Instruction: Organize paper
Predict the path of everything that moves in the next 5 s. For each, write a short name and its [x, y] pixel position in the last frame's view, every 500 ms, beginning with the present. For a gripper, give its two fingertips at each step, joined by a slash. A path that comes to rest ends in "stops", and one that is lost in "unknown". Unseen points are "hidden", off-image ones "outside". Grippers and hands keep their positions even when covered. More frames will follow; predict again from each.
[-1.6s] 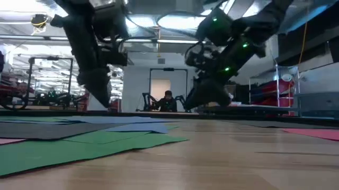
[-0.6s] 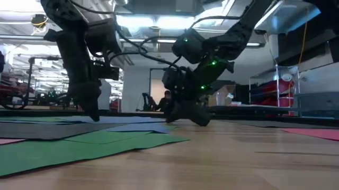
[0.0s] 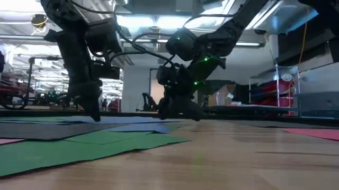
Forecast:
blue paper sheet: [116, 120] [118, 120] [121, 120] [121, 120] [121, 120] [122, 120] [123, 120] [124, 120] [127, 120] [135, 121] [142, 121]
blue paper sheet: [121, 127] [124, 127] [127, 128] [128, 128] stops
green paper sheet: [41, 119] [43, 119] [45, 119] [45, 119] [45, 119] [46, 119] [46, 119] [46, 119] [47, 119] [50, 119] [52, 119]
left gripper: [97, 121]/[100, 120] [105, 117]/[107, 116] [112, 113]/[114, 112] [105, 100]/[107, 99] [95, 93]/[98, 91] [79, 107]/[82, 106] [64, 122]/[67, 120] [60, 125]/[65, 123] stops
right gripper: [162, 119]/[198, 120] [163, 119]/[200, 116] [165, 120]/[202, 111] [168, 119]/[204, 109] [171, 118]/[206, 108] [178, 120]/[208, 109] [185, 122]/[209, 109] [180, 116]/[205, 105] [184, 120]/[206, 110] [173, 116]/[187, 111] [158, 109]/[162, 109]

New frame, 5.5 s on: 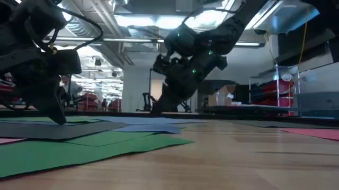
blue paper sheet: [146, 121] [163, 121] [165, 121] [165, 121] [170, 122] [175, 123] [181, 124] [204, 126] stops
blue paper sheet: [132, 128] [147, 129] [155, 129] [155, 129] [155, 130] [155, 131] stops
green paper sheet: [74, 150] [84, 154] [85, 154] [85, 154] [82, 154] [78, 154] [74, 154] [77, 159] [81, 161] stops
green paper sheet: [108, 134] [124, 135] [126, 135] [126, 135] [117, 136] [106, 138] [95, 139] [93, 142] [93, 144] [93, 144] [90, 144]
black paper sheet: [56, 130] [65, 130] [66, 130] [66, 130] [63, 130] [59, 131] [56, 131] [54, 132] stops
green paper sheet: [54, 119] [64, 119] [65, 119] [65, 119] [70, 119] [76, 119] [82, 119] [78, 120] [77, 120] [75, 120] [71, 119]
pink paper sheet: [7, 141] [15, 141] [15, 141] [15, 141] [12, 141] [8, 141] [4, 141] [1, 144] hidden hidden hidden
pink paper sheet: hidden hidden [151, 118] [151, 118] [154, 118] [159, 119] [163, 119] [160, 119] [159, 119] [159, 119] [156, 119]
left gripper: [61, 125]/[66, 123] [61, 125]/[66, 123] [67, 120]/[70, 119] [93, 112]/[96, 110] [96, 114]/[98, 112] [93, 119]/[96, 117] [90, 123]/[93, 122] [85, 125]/[88, 123] [120, 101]/[122, 99] [136, 107]/[138, 106] [140, 122]/[144, 120]
right gripper: [152, 113]/[155, 115] [169, 124]/[172, 125] [172, 114]/[175, 115] [159, 112]/[162, 113] [170, 116]/[173, 117] [187, 123]/[190, 123] [203, 129]/[207, 129] [238, 128]/[242, 128] [199, 111]/[203, 112] [186, 110]/[190, 111] [193, 113]/[196, 113]

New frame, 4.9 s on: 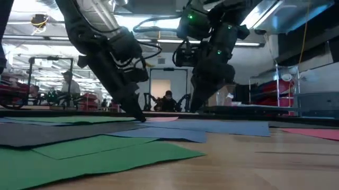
blue paper sheet: [203, 126] [199, 126] [195, 126] [188, 126] [184, 126] [183, 125] [182, 125] [180, 125] [181, 124] [179, 123] [178, 123]
blue paper sheet: [156, 133] [146, 133] [134, 133] [110, 133] [101, 133] [101, 133] [102, 133] [103, 133] [116, 133] [128, 133] [130, 132]
green paper sheet: [81, 161] [74, 161] [70, 161] [60, 160] [56, 159] stops
green paper sheet: [93, 144] [77, 145] [59, 147] [38, 146] [29, 146] [29, 146] [28, 147] [28, 147] [33, 148] [37, 149] [37, 149]
black paper sheet: [53, 132] [48, 133] [42, 133] [37, 131] [34, 130] [34, 129] [34, 129] [34, 129] [40, 129] [40, 134] [40, 135]
green paper sheet: [73, 119] [63, 119] [54, 119] [44, 113] [41, 109] [42, 108] [42, 109] [42, 109] [53, 113] [56, 118] [56, 119]
pink paper sheet: [158, 119] [148, 119] [138, 119] [123, 119] [117, 119] [117, 119] [117, 119] [118, 119] [119, 119] stops
blue paper sheet: [38, 122] [29, 123] [22, 123] [18, 116] [17, 108] [19, 104] [19, 104] [19, 105] [25, 110] [29, 121] [29, 123]
left gripper: [142, 122]/[146, 120] [132, 122]/[136, 120] [121, 122]/[124, 120] [101, 122]/[104, 120] [93, 121]/[96, 120] [93, 121]/[96, 120] [93, 121]/[96, 120] [93, 121]/[96, 120] [95, 120]/[99, 118] [114, 102]/[117, 101] [118, 101]/[121, 100]
right gripper: [191, 112]/[194, 112] [203, 115]/[207, 115] [211, 118]/[215, 118] [206, 114]/[209, 114] [204, 119]/[207, 119] [206, 123]/[209, 123] [209, 121]/[212, 121] [212, 119]/[215, 119] [215, 124]/[218, 124] [212, 124]/[215, 124] [202, 121]/[205, 121]

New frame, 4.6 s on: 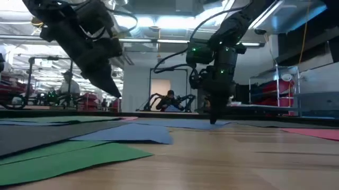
blue paper sheet: [179, 123] [178, 123] [177, 122] [183, 123] [189, 123] [192, 123] [189, 123] [187, 123] [187, 123] [189, 123] [191, 123]
left gripper: [119, 98]/[121, 97] [118, 102]/[121, 101] [118, 106]/[120, 105] [119, 110]/[122, 108] [121, 113]/[124, 112] [121, 119]/[125, 118] [121, 119]/[124, 118] [131, 111]/[133, 110] [137, 110]/[140, 108] [137, 115]/[140, 114] [138, 121]/[141, 120]
right gripper: [211, 124]/[214, 124] [200, 120]/[203, 120] [189, 117]/[192, 117] [199, 115]/[202, 115] [208, 113]/[211, 113] [209, 111]/[212, 111] [214, 120]/[217, 120] [209, 119]/[212, 119] [213, 116]/[216, 116] [224, 115]/[227, 115] [235, 114]/[238, 114]

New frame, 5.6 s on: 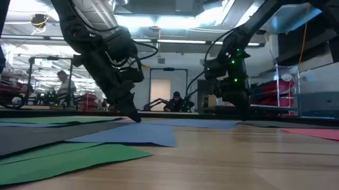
blue paper sheet: [192, 123] [191, 123] [191, 124] [192, 124] [193, 124] [193, 125] [193, 125] [193, 125] [190, 125] [183, 125] [182, 125]
blue paper sheet: [131, 134] [131, 134] [130, 135] [129, 137] [127, 139] [115, 144] [103, 148] stops
left gripper: [138, 122]/[141, 121] [138, 122]/[141, 121] [138, 123]/[141, 121] [138, 123]/[141, 121] [138, 123]/[141, 122] [139, 107]/[142, 105] [135, 94]/[138, 92] [118, 112]/[121, 110] [115, 121]/[118, 119] [124, 111]/[127, 109] [145, 71]/[154, 66]
right gripper: [243, 121]/[246, 121] [225, 117]/[228, 117] [212, 116]/[215, 116] [202, 116]/[205, 116] [193, 116]/[195, 116] [191, 118]/[194, 118] [192, 120]/[195, 120] [193, 120]/[195, 120] [191, 119]/[194, 119] [182, 108]/[185, 108] [173, 88]/[176, 88]

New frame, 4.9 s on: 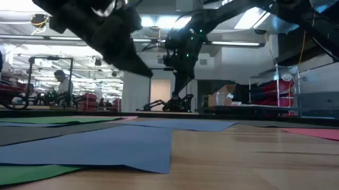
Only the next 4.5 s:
left gripper: [150, 77]/[153, 74] [124, 45]/[157, 34] [115, 45]/[145, 18] [105, 49]/[131, 20] [92, 74]/[123, 63] [84, 78]/[114, 78] [83, 80]/[111, 82] stops
right gripper: [174, 94]/[176, 94] [172, 62]/[174, 62] [158, 48]/[160, 49] [145, 41]/[154, 42] [181, 53]/[217, 60] [209, 82]/[239, 73] [233, 113]/[249, 117] [231, 123]/[244, 117] [219, 114]/[226, 115] [222, 117]/[233, 118]

